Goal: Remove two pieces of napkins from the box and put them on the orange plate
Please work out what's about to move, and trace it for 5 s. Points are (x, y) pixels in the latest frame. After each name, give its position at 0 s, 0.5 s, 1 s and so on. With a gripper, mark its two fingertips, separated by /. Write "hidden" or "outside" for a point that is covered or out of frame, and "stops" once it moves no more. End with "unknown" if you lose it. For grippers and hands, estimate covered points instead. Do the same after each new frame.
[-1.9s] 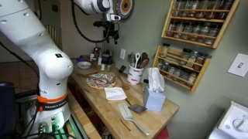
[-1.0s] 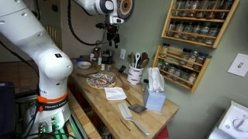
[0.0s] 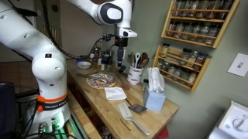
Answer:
light blue tissue box: (154, 99) (154, 99) (154, 99) (154, 99) (154, 99) (154, 99) (154, 99) (153, 98) (150, 95) (154, 97) (155, 87)
white paper napkin: (156, 80) (156, 80) (156, 80) (156, 80) (157, 81) (159, 81) (161, 81) (160, 80) (157, 77) (161, 77) (165, 68)
gripper: (120, 67)/(120, 63) (124, 67)/(126, 63) (139, 70)/(143, 65) (147, 73)/(153, 67) (151, 78)/(154, 76) (153, 79)/(153, 78) (156, 77)/(156, 77) (159, 77)/(159, 77) (157, 70)/(157, 70) (160, 69)/(160, 69) (164, 58)/(164, 58)

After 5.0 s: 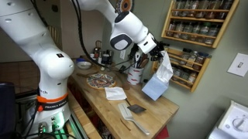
light blue tissue box: (155, 87) (155, 91) (154, 91) (152, 93) (151, 95) (153, 99) (150, 99) stops
white paper napkin: (165, 68) (163, 69) (162, 69) (161, 70) (161, 71) (163, 71) (161, 68) (160, 64) (160, 59) (160, 53) (161, 47)
white paper napkin: hidden hidden hidden hidden (157, 84) (160, 85) (156, 82) (155, 79) (155, 77) (155, 74) (156, 71)
gripper: (164, 58)/(164, 58) (162, 60)/(163, 60) (162, 58)/(162, 58) (162, 61)/(162, 61) (162, 60)/(162, 60) (164, 59)/(164, 59) (162, 57)/(162, 57) (161, 56)/(161, 56) (164, 49)/(164, 49) (162, 43)/(162, 43) (163, 37)/(163, 37)

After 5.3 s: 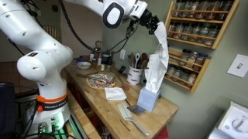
white paper napkin: (162, 43) (163, 34) (154, 34) (142, 36) (129, 38) (121, 48) (120, 51) (110, 60) (104, 70) (104, 75) (106, 75)
white paper napkin: (156, 71) (156, 65) (153, 70) (149, 78) (146, 86) (144, 89) stops
gripper: (164, 33)/(164, 33) (165, 26)/(165, 26) (167, 18)/(167, 18) (148, 28)/(148, 28) (129, 34)/(129, 34) (121, 45)/(121, 44) (120, 46)/(120, 46) (110, 54)/(110, 54) (103, 66)/(103, 66) (101, 72)/(101, 71) (107, 69)/(107, 65)

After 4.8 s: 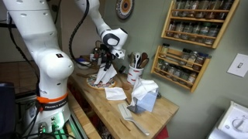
white paper napkin: (106, 75) (105, 76) (102, 78) (95, 81) stops
gripper: (105, 71)/(105, 67) (106, 67)/(107, 62) (106, 64)/(107, 60) (106, 60)/(107, 57) (104, 60)/(106, 57) (105, 60)/(108, 57) (117, 70)/(122, 67) (125, 75)/(134, 73) (129, 77)/(137, 76) (131, 81)/(137, 80) (134, 81)/(134, 81)

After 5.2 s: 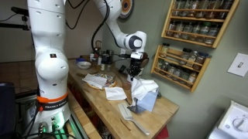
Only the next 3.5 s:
white paper napkin: (142, 90) (136, 87) (123, 81) (119, 74) (114, 67) (111, 70) (108, 76) (106, 78)
gripper: (132, 81)/(132, 81) (123, 76)/(123, 76) (115, 69)/(115, 69) (113, 62)/(113, 62) (110, 56)/(110, 56) (106, 54)/(106, 54) (105, 58)/(105, 58) (106, 57)/(108, 56)

